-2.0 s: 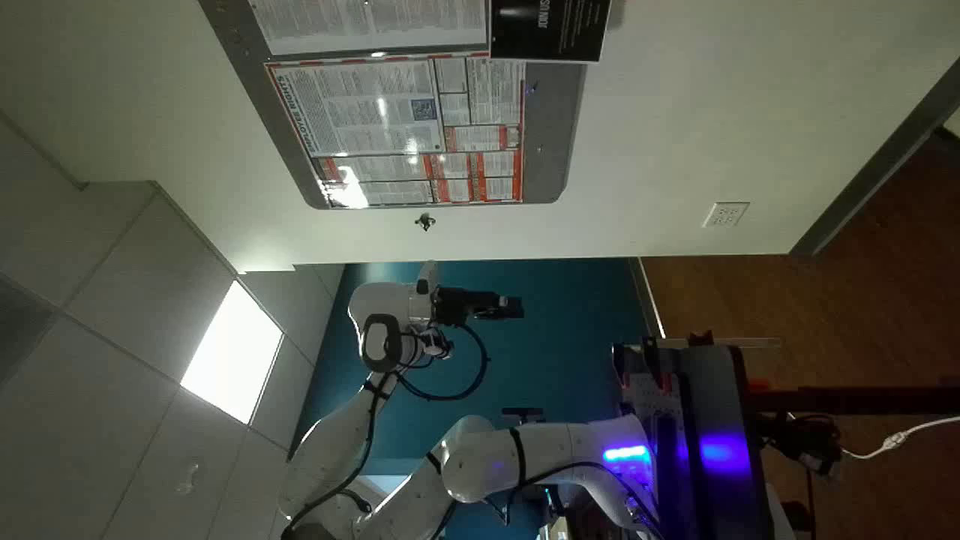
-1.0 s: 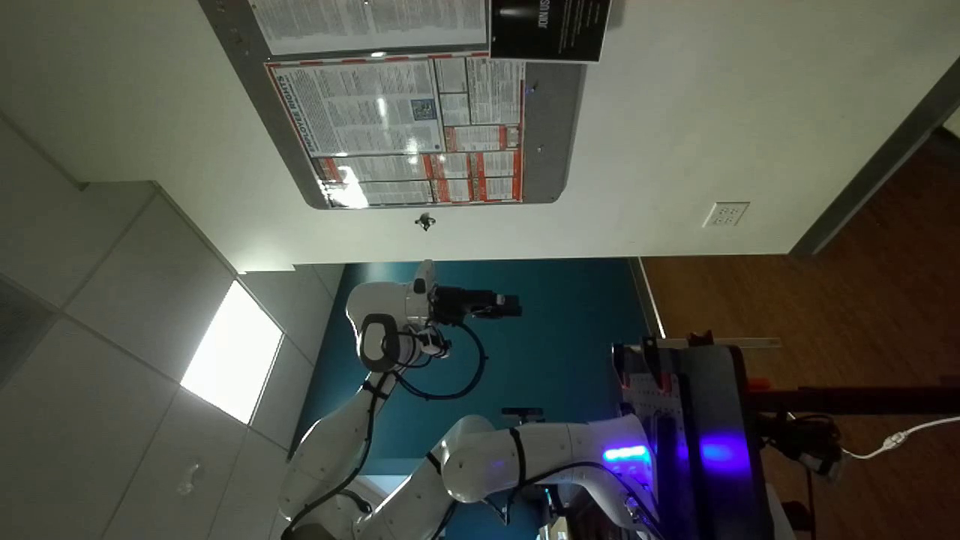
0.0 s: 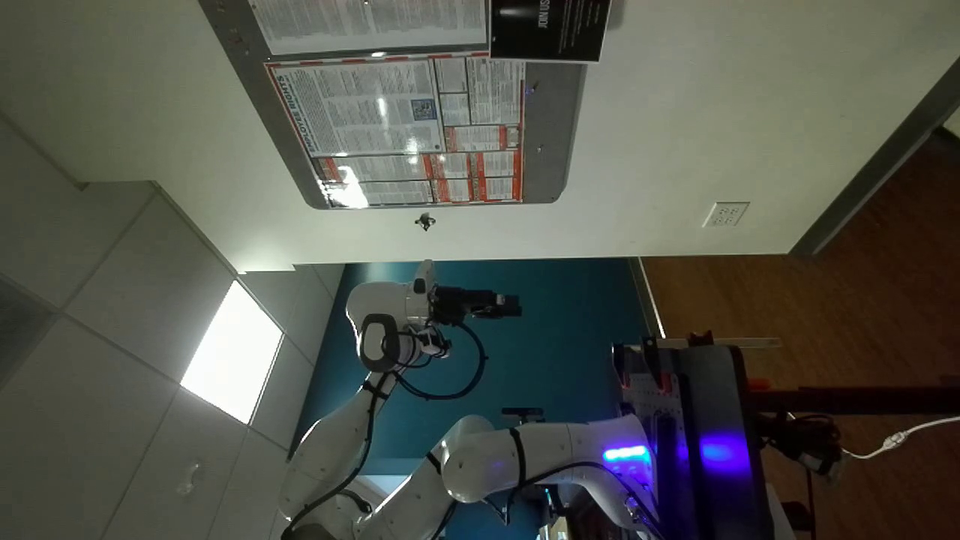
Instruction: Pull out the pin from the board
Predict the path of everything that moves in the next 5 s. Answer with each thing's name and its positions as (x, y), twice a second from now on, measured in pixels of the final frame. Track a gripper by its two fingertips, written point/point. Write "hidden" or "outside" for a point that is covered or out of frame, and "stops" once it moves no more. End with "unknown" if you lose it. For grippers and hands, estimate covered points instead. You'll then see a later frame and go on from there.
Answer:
gripper: (518, 299)/(521, 310) (519, 296)/(521, 307) (512, 272)/(503, 278) (508, 256)/(490, 254) (499, 232)/(475, 223) (485, 205)/(455, 198) (480, 184)/(451, 189) (479, 169)/(447, 174) (494, 167)/(462, 170) (498, 165)/(466, 167) (517, 164)/(485, 166)

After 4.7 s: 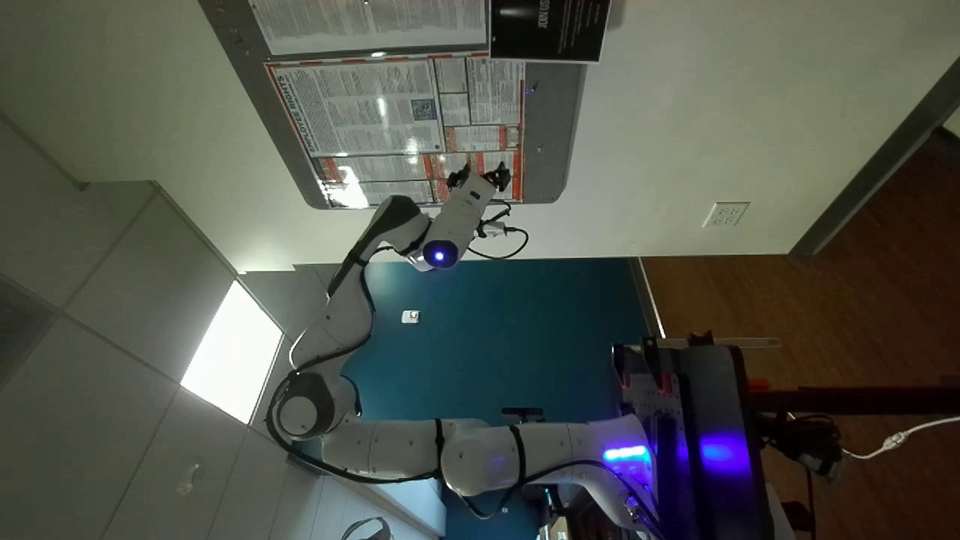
gripper: (503, 166)/(471, 168) (518, 157)/(487, 159) (519, 131)/(488, 134) (533, 111)/(502, 115) (536, 102)/(505, 107) (541, 99)/(510, 104) (542, 96)/(510, 101) stops

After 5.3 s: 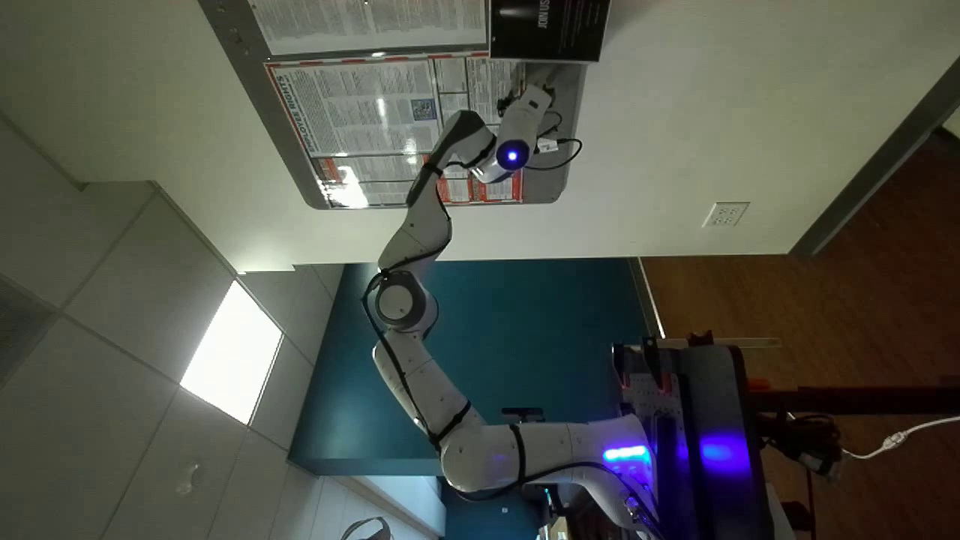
small purple push pin: hidden hidden hidden hidden hidden hidden hidden (502, 119) (492, 166) (488, 199) (506, 204)
gripper: (544, 88)/(514, 95) (544, 86)/(514, 94) (540, 84)/(525, 88) (539, 83)/(532, 85) (536, 81)/(529, 83) (505, 74)/(499, 76) (497, 89)/(490, 91) (499, 119)/(493, 120) (492, 164)/(488, 168) (488, 199)/(484, 203) (507, 202)/(504, 207)

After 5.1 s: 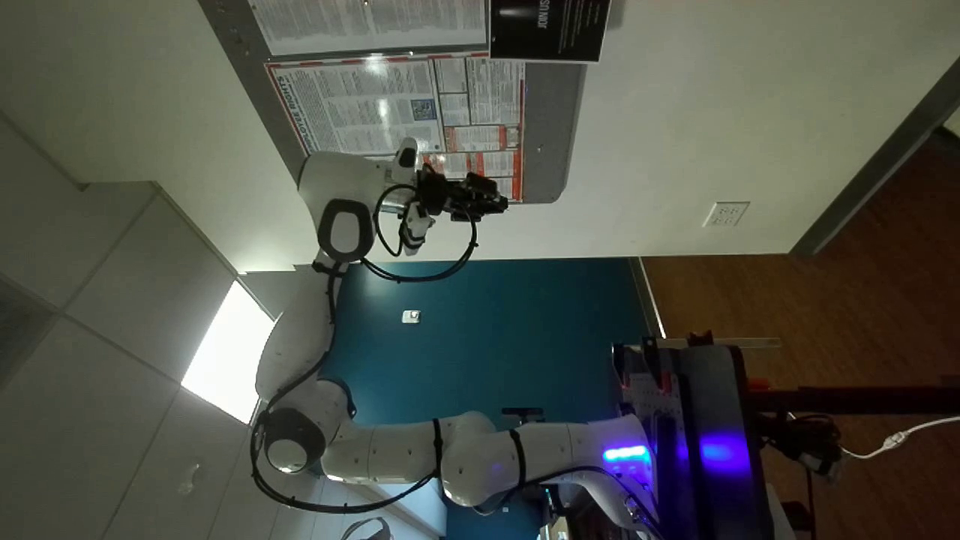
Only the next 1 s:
small purple push pin: (509, 204) (734, 211) hidden
gripper: (510, 202)/(507, 207) (525, 207)/(519, 214) (532, 209)/(513, 225)

